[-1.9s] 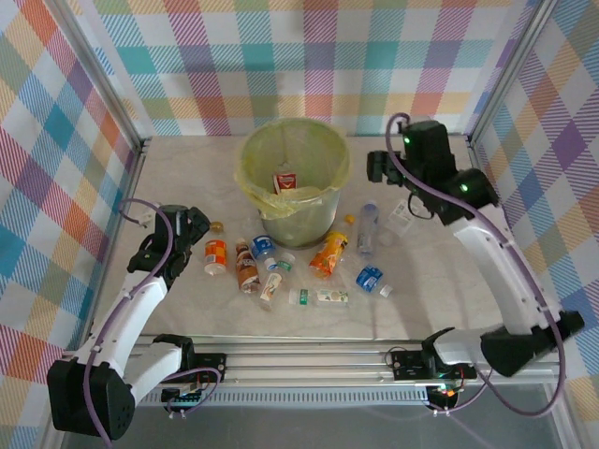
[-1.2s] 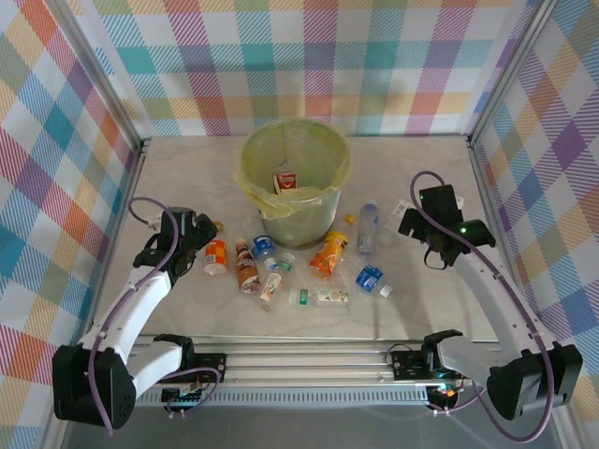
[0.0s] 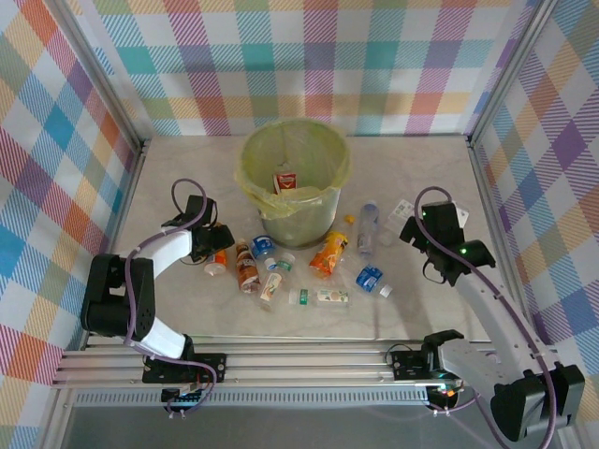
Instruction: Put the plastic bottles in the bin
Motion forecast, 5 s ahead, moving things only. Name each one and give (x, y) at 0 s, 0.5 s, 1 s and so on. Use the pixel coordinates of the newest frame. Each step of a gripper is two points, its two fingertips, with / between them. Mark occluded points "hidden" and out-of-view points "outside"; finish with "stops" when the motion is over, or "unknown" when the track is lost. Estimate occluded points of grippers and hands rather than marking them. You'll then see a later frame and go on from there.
clear bottle with orange label: (215, 250) (218, 250) (212, 244) (211, 187) (211, 138) (273, 120) (293, 152) (295, 179) (296, 190) stops
robot's left gripper: (204, 251)/(225, 241) (206, 249)/(222, 241) (197, 235)/(212, 227) (180, 182)/(196, 173) (212, 128)/(229, 121) (270, 113)/(288, 113) (289, 140)/(305, 144) (289, 155)/(309, 160) (284, 152)/(312, 159) (258, 131)/(294, 137) (215, 166)/(253, 164)
robot's right gripper: (415, 228)/(449, 245) (416, 230)/(449, 247) (416, 229)/(449, 247) (416, 230)/(449, 247) (413, 229)/(446, 246) (410, 230)/(442, 248) (409, 232)/(440, 249) (408, 233)/(440, 250) (405, 233)/(437, 250) (396, 216)/(427, 233) (390, 205)/(419, 221)

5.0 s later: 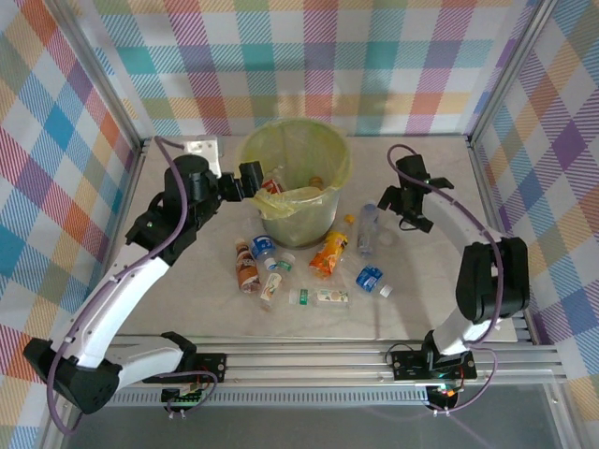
clear square bottle with white label: (400, 220) (400, 220) (401, 221) (404, 223) (408, 224) (412, 224) (419, 208) (396, 169) (337, 132) (299, 139) (294, 151)
robot's left gripper: (217, 165)/(255, 164) (205, 171)/(243, 167) (205, 171)/(243, 166) (203, 173)/(242, 167) (192, 185)/(230, 175) (186, 194)/(223, 180) (181, 202)/(217, 187) (178, 210)/(212, 191) (182, 212)/(215, 194) stops
robot's right gripper: (390, 206)/(420, 221) (387, 207)/(415, 221) (390, 211)/(418, 226) (393, 217)/(420, 233) (396, 220)/(421, 236) (402, 219)/(425, 232) (409, 205)/(433, 219) (377, 162)/(405, 170) (317, 132)/(344, 130) (278, 139)/(303, 129) (282, 160)/(305, 147)

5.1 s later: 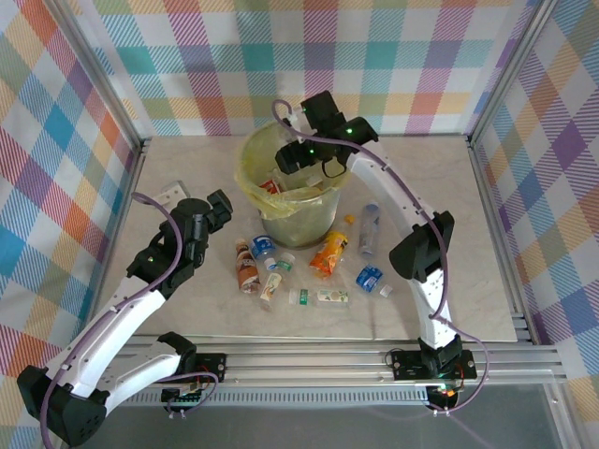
clear square bottle with white label: (295, 153) (294, 162) (293, 170) (293, 175) stops
brown coffee bottle: (246, 268) (246, 268) (246, 268) (246, 268) (246, 268) (246, 268) (244, 268) (240, 269) (233, 266) (221, 252) (201, 195)
robot's left gripper: (182, 214)/(215, 195) (182, 214)/(215, 195) (181, 215)/(214, 196) (181, 225)/(213, 206) (196, 245)/(227, 230) (213, 261)/(244, 248) (223, 271)/(252, 259) (227, 276)/(251, 266) (225, 277)/(243, 269) (210, 261)/(226, 253) (196, 209)/(214, 201)
robot's right gripper: (283, 162)/(305, 150) (285, 172)/(310, 157) (282, 173)/(310, 156) (284, 152)/(315, 136) (334, 147)/(375, 139) (385, 192)/(424, 197) (392, 214)/(429, 223) stops

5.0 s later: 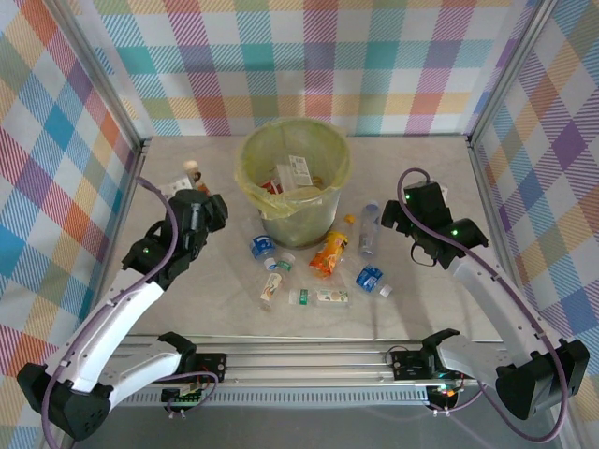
brown coffee bottle: (201, 195) (244, 138) (263, 138) (281, 148) (289, 156) (284, 161) stops
robot's left gripper: (196, 208)/(214, 200) (236, 147)/(255, 146) (272, 131)/(289, 136) (276, 150)/(293, 159) (275, 157)/(294, 168) (271, 151)/(295, 165) (257, 132)/(291, 147) (222, 149)/(260, 158) (191, 182)/(230, 177) (187, 195)/(224, 185) (183, 200)/(220, 188)
robot's right gripper: (394, 211)/(430, 223) (392, 212)/(428, 223) (389, 213)/(425, 224) (386, 215)/(422, 226) (383, 218)/(418, 228) (377, 224)/(411, 233) (371, 224)/(402, 233) (365, 223)/(392, 230) (363, 229)/(387, 235) stops

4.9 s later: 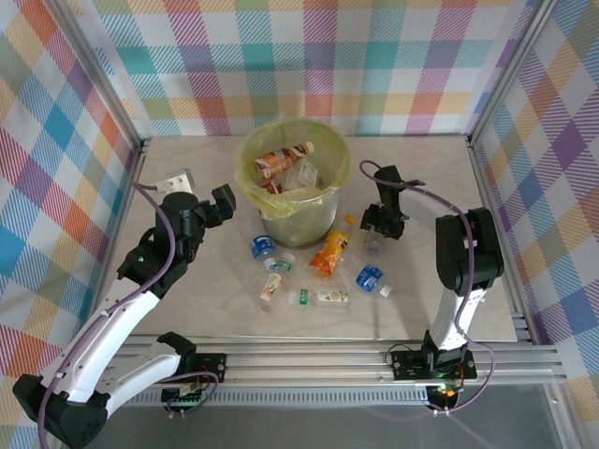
clear bluish bottle: (374, 228) (381, 225) (389, 204) (376, 159) (321, 134) (305, 141) (308, 157) (316, 163) stops
robot's left gripper: (184, 198)/(221, 187) (181, 201)/(217, 188) (177, 206)/(212, 191) (176, 218)/(209, 199) (181, 221)/(214, 203) (181, 222)/(214, 203) (182, 222)/(215, 204) (186, 224)/(218, 207) (205, 234)/(235, 219) (226, 239)/(250, 227) (238, 240)/(260, 229)
robot's right gripper: (368, 229)/(386, 234) (371, 232)/(387, 237) (382, 211)/(397, 215) (364, 165)/(380, 168) (308, 141)/(323, 140) (294, 156)/(310, 152) (299, 162)/(322, 155) (298, 160)/(325, 152) (320, 154)/(356, 146) (377, 189)/(415, 191) (383, 215)/(419, 223)

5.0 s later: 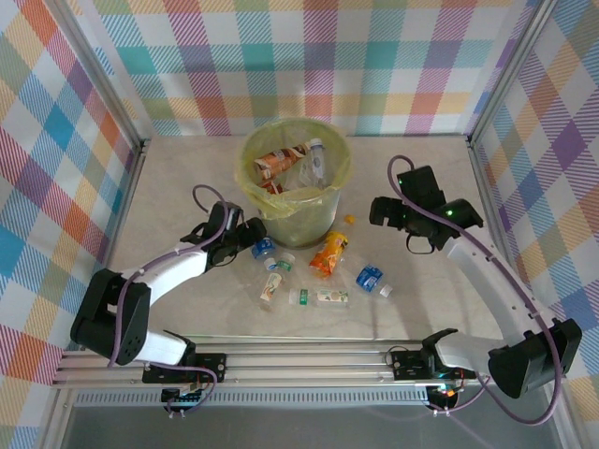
water bottle with blue label: (260, 242) (256, 245) (249, 245) (240, 244) (212, 222) (214, 157) (254, 132) (281, 137) (283, 169) (284, 184) (284, 185)
robot's left gripper: (236, 240)/(258, 229) (240, 245)/(260, 234) (237, 243)/(253, 234) (226, 241)/(241, 232) (196, 219)/(213, 210) (192, 155)/(211, 149) (238, 109)/(258, 110) (274, 120)/(292, 129) (277, 136)/(300, 152) (276, 125)/(306, 146) (237, 120)/(276, 136)
robot's right gripper: (380, 211)/(417, 218) (386, 213)/(421, 223) (384, 212)/(418, 222) (382, 216)/(416, 226) (384, 215)/(417, 226) (383, 217)/(417, 228) (383, 218)/(416, 229) (382, 218)/(415, 229) (382, 218)/(415, 229) (381, 221)/(414, 231) (378, 223)/(410, 233)

